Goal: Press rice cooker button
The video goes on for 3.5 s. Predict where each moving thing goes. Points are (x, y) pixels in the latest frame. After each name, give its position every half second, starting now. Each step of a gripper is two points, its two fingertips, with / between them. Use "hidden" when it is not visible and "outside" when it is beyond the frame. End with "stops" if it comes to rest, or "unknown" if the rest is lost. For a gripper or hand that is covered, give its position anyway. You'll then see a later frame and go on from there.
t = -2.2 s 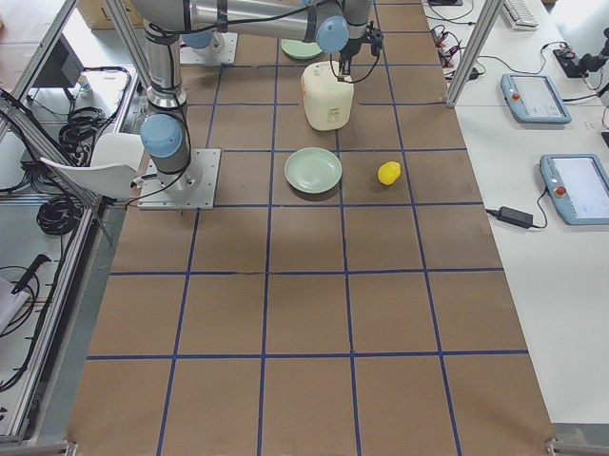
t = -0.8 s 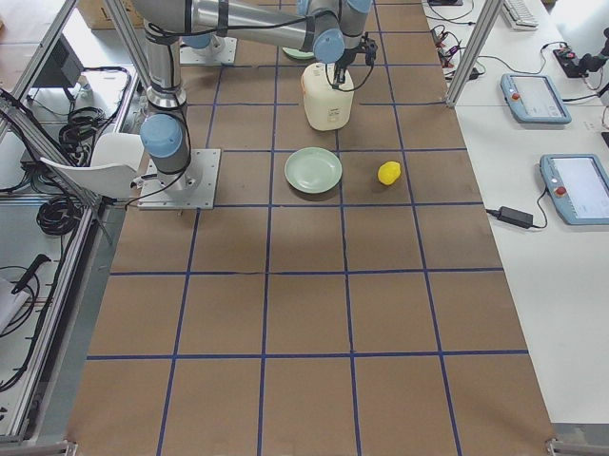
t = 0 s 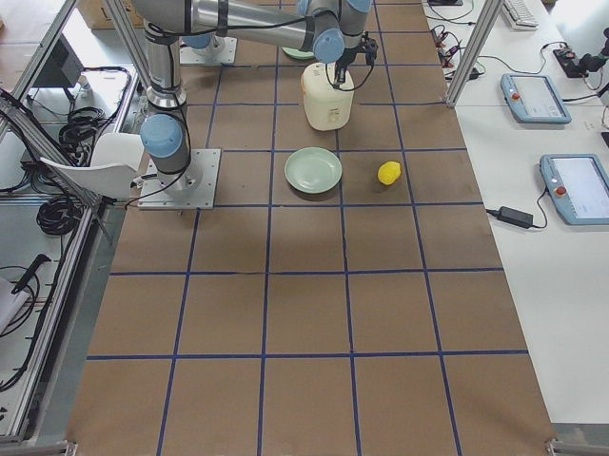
cream rice cooker: (327, 96) (327, 89) (326, 81) stops
robot gripper: (336, 89)/(337, 87) (347, 83)/(348, 81) (358, 76)/(359, 74) (355, 76)/(356, 74) (350, 78)/(350, 75) (344, 80)/(344, 76) stops

